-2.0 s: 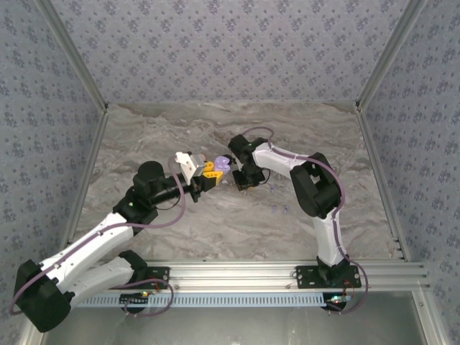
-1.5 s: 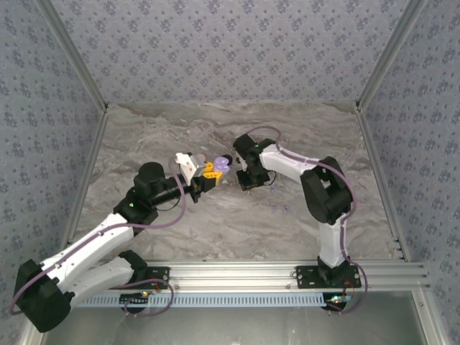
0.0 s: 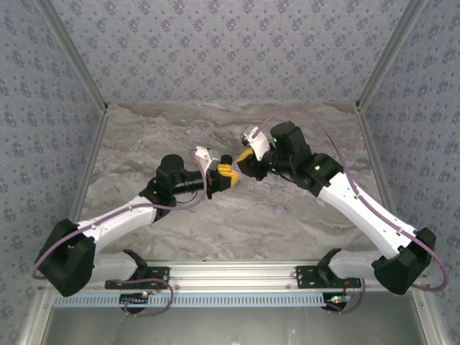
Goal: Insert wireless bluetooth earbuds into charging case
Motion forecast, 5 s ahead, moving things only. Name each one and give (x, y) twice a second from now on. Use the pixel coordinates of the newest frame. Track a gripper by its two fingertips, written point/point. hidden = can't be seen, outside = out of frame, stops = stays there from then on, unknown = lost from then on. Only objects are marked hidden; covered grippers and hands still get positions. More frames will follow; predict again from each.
purple round charging case: (236, 172) (236, 171) (236, 171) (236, 170) (236, 170) (235, 164) (234, 157) (220, 147) (208, 144) stops
small purple earbud: hidden hidden hidden hidden hidden hidden (236, 157) (223, 147) (211, 144) (212, 146) hidden
robot's left gripper: (237, 170)/(239, 173) (237, 170)/(239, 173) (237, 170)/(239, 172) (238, 169)/(239, 172) (238, 169)/(239, 171) (238, 166)/(239, 169) (232, 158)/(234, 161) (214, 146)/(217, 149) (206, 147)/(209, 150) (208, 147)/(211, 151) (209, 148)/(213, 151)
robot's right gripper: (237, 160)/(240, 155) (235, 162)/(239, 158) (235, 157)/(239, 153) (235, 158)/(239, 154) (234, 160)/(238, 156) (234, 154)/(243, 145) (259, 140)/(273, 134) (266, 151)/(280, 148) (239, 138)/(250, 133) (213, 144)/(222, 136) (211, 147)/(220, 140)

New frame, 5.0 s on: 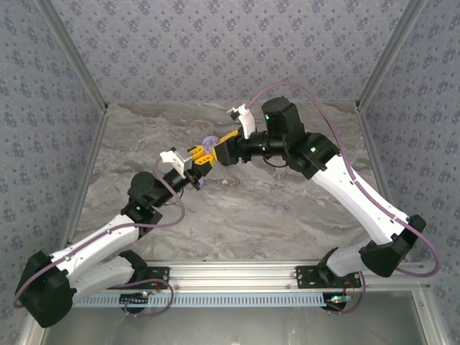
robot's right gripper: (211, 147)/(220, 140) (210, 149)/(218, 142) (208, 147)/(217, 140) (207, 149)/(215, 142) (207, 150)/(215, 142) (206, 149)/(216, 139) (221, 138)/(233, 128) (268, 165)/(281, 164) (269, 185)/(280, 184) (267, 187)/(275, 186) (269, 186)/(274, 185)

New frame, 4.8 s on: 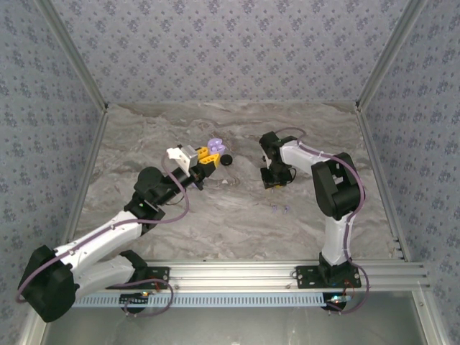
robot's right gripper: (269, 187)/(274, 186) (267, 164)/(272, 163) (235, 144)/(240, 142) (227, 139)/(232, 138) (225, 140)/(230, 138) stops

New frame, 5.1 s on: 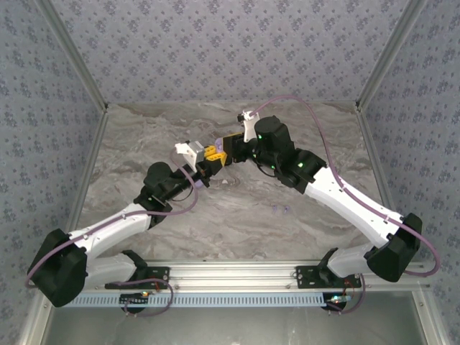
purple round charging case: (223, 147) (222, 147) (225, 147) (228, 149) (231, 151) (233, 155) (230, 153) (231, 167) (231, 178) stops
robot's left gripper: (222, 148)/(224, 151) (222, 148)/(224, 150) (223, 149)/(226, 152) (230, 152)/(232, 156) (231, 154)/(233, 157) (233, 155)/(234, 158) (227, 153)/(230, 155) (228, 170)/(231, 171) (230, 177)/(236, 178) (218, 161)/(230, 164) (161, 152)/(179, 149)
robot's right gripper: (223, 137)/(228, 136) (222, 138)/(229, 136) (240, 125)/(262, 118) (228, 153)/(241, 143) (221, 155)/(231, 142) (224, 158)/(236, 145) (258, 143)/(280, 135) (269, 139)/(287, 140) (268, 141)/(287, 142) (251, 154)/(273, 151) (211, 169)/(233, 156)

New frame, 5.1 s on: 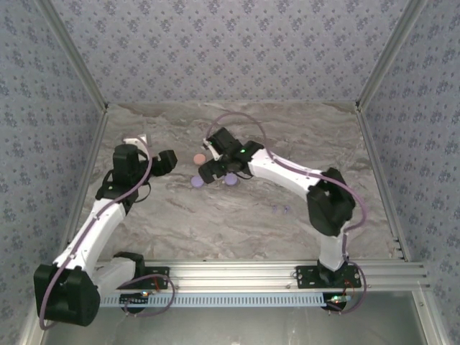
robot's left gripper: (154, 156)/(172, 152) (144, 168)/(163, 161) (143, 170)/(163, 163) (142, 170)/(162, 163) (142, 171)/(162, 164) (140, 171)/(160, 164) (136, 171)/(157, 163) stops
robot's right gripper: (205, 171)/(226, 159) (187, 185)/(205, 172) (185, 186)/(200, 175) (186, 195)/(200, 183) (182, 201)/(196, 188) (176, 207)/(189, 194) (181, 194)/(195, 181) (177, 194)/(191, 178) (179, 193)/(189, 180) (180, 193)/(187, 182) (182, 193)/(188, 184)

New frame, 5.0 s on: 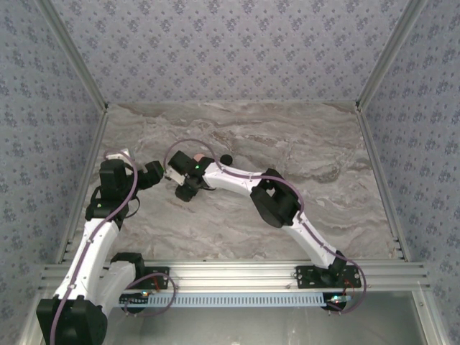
purple round charging case: hidden (211, 159) (219, 155) (223, 152) (221, 152) (220, 152) (221, 152) (222, 153) (223, 153) stops
robot's left gripper: (135, 172)/(157, 164) (148, 166)/(166, 161) (190, 148)/(200, 151) (214, 152)/(220, 156) (219, 154)/(222, 157) (219, 154)/(221, 155) (219, 158)/(221, 162) (220, 156)/(223, 160) (221, 156)/(223, 160) (220, 156)/(223, 160) (218, 158)/(220, 162)
robot's right gripper: (182, 193)/(188, 184) (201, 177)/(208, 168) (220, 162)/(228, 151) (220, 157)/(228, 146) (218, 158)/(225, 147) (218, 162)/(234, 139) (234, 154)/(252, 132) (227, 158)/(243, 137) (227, 146)/(244, 127) (237, 145)/(256, 128) (270, 182)/(287, 181)

